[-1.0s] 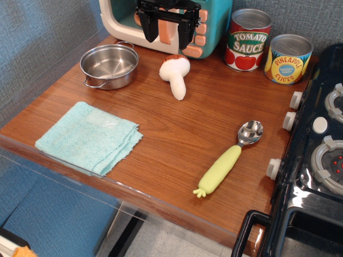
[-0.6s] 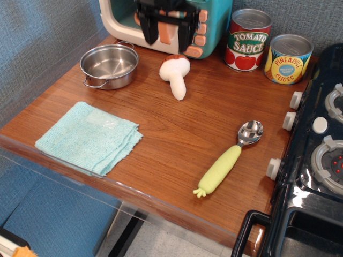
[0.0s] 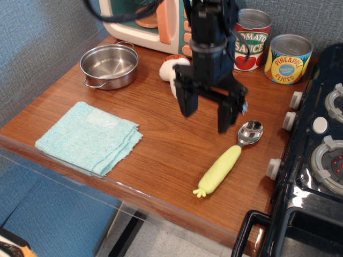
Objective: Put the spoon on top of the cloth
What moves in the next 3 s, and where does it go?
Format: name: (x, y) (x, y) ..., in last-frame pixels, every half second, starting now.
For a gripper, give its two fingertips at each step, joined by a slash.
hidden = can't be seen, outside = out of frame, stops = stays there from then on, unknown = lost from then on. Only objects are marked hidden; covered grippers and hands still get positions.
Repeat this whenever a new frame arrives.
spoon with yellow-green handle: (228, 159) (228, 160) (228, 161) (217, 152) (166, 115) (115, 119) (98, 125)
black robot gripper: (188, 116)/(223, 132) (196, 154)/(228, 175) (197, 186)/(223, 207) (187, 179)/(206, 192) (133, 138)/(149, 148) (81, 136)/(98, 149) (63, 135)/(85, 148)

